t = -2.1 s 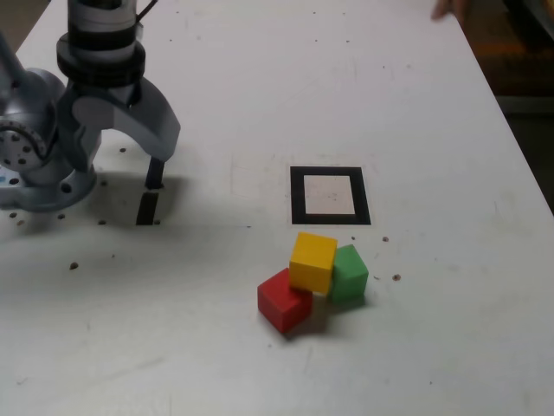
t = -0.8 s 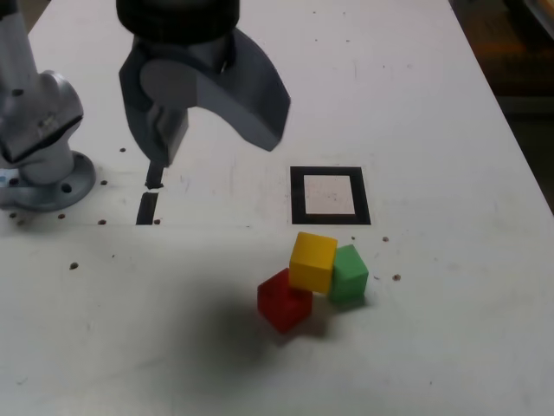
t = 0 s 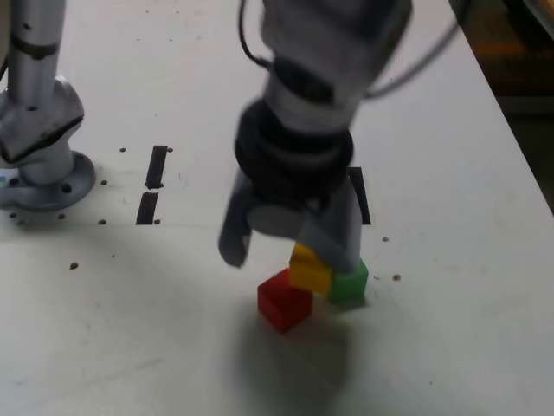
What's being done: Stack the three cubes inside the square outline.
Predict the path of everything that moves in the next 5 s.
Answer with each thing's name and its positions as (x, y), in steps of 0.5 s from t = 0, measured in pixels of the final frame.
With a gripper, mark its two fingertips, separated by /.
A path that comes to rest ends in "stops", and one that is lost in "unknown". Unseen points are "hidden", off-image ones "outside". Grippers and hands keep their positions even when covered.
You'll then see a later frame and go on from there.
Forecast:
yellow cube: (313, 263) (313, 263) (313, 263) (265, 222) (217, 181) (220, 208) (227, 227) (227, 227) (227, 227) hidden hidden
gripper: (335, 272)/(247, 245) (338, 278)/(268, 257) (317, 276)/(280, 264) (300, 263)/(280, 256) (223, 193)/(202, 190) (226, 219)/(204, 216) (276, 246)/(205, 234) (283, 199)/(192, 177) (287, 311)/(214, 247) (283, 358)/(223, 293) (298, 342)/(245, 283)

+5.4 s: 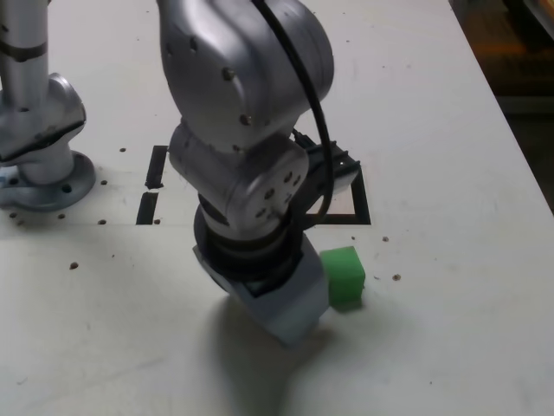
red cube: hidden hidden (307, 136) (316, 148) (324, 169) (329, 181) (332, 185) stops
gripper: (286, 311)/(259, 282) (276, 293)/(260, 276) (278, 187)/(259, 176) (312, 148)/(295, 147) (321, 179)/(305, 178) (331, 194)/(313, 193) (376, 195)/(308, 190) (322, 165)/(239, 154) (263, 202)/(185, 187) (260, 225)/(194, 212) (230, 234)/(202, 229)

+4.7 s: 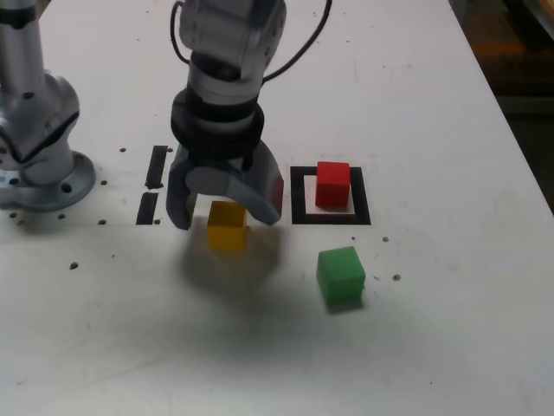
yellow cube: (227, 227) (227, 227) (228, 196) (295, 148) (332, 141) (338, 143) (337, 155) (337, 161) (334, 161) (336, 162) hidden
gripper: (249, 228)/(196, 217) (222, 232)/(203, 229) (218, 195)/(208, 193) (278, 150)/(269, 147) (331, 138)/(321, 136) (336, 148)/(322, 145) (334, 162)/(320, 159) (335, 169)/(317, 166) (344, 172)/(312, 166) (385, 177)/(315, 164) (380, 170)/(303, 157)

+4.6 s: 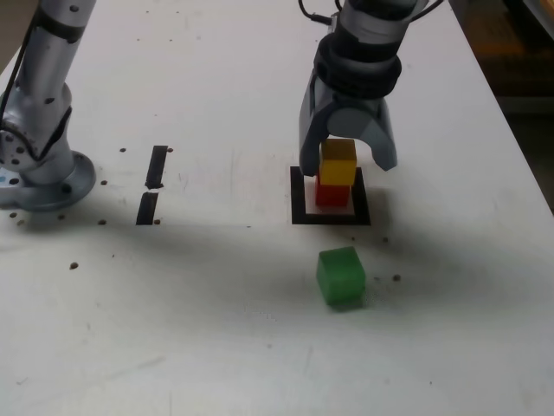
green cube: (341, 276) (341, 276) (341, 276) (341, 276) (341, 276) (331, 225) (348, 142) (341, 122) (335, 130) (338, 133) (343, 136)
gripper: (385, 176)/(313, 162) (386, 175)/(303, 164) (371, 273)/(288, 263) (347, 286)/(298, 280) (326, 284)/(314, 284) (311, 245)/(302, 244) (350, 142)/(340, 142) (323, 132)/(314, 131) (327, 143)/(315, 141) (341, 147)/(317, 143) (387, 153)/(313, 141)

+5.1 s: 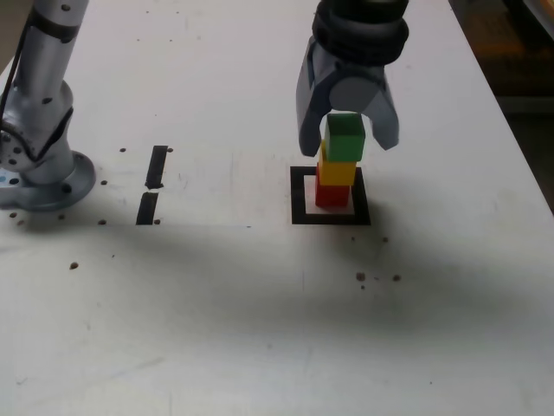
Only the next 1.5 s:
gripper: (390, 154)/(313, 142) (357, 99)/(269, 89) (282, 115)/(199, 109) (216, 168)/(139, 152)

